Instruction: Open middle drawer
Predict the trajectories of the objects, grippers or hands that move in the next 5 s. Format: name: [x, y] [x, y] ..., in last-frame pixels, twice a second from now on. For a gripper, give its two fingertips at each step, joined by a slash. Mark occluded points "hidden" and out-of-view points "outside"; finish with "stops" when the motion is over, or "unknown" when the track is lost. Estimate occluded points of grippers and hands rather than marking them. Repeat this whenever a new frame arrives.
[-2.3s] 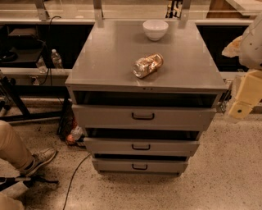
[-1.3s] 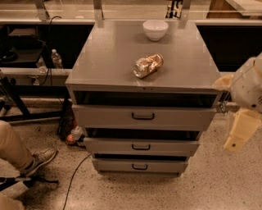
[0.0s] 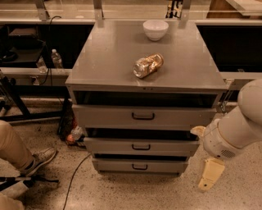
robot gripper: [191, 131]/[201, 190] [185, 130]/[195, 184] [182, 130]/[189, 179] [181, 133]/[188, 180] [179, 135]/[187, 180] [174, 135]/[182, 177] [172, 136]/[176, 176] [175, 135]/[177, 174] [176, 134]/[177, 172] stops

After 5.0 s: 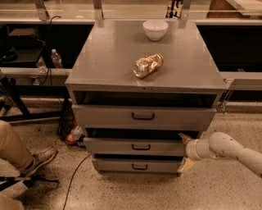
gray drawer with black handle: [141, 143] [141, 143] [141, 143] [141, 144] [141, 145] [141, 147] [141, 147] [141, 151] [141, 157] stops
robot gripper: [179, 134]/[179, 171] [176, 135]/[175, 167] [173, 136]/[172, 162] [171, 138]/[169, 157] [170, 141]/[169, 153] [171, 145]/[171, 155] [171, 146]/[171, 156] [173, 154]/[172, 163] [176, 165]/[176, 175] stops

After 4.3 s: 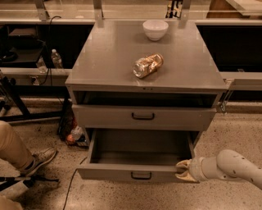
robot gripper: [176, 165]/[176, 175] [176, 166]/[176, 175] [176, 166]/[176, 175] [177, 166]/[177, 176] [178, 170]/[177, 181] [179, 174]/[178, 185] [180, 171]/[181, 194] [183, 164]/[185, 205] [194, 157]/[192, 204] [209, 151]/[202, 198] [224, 144]/[215, 192]

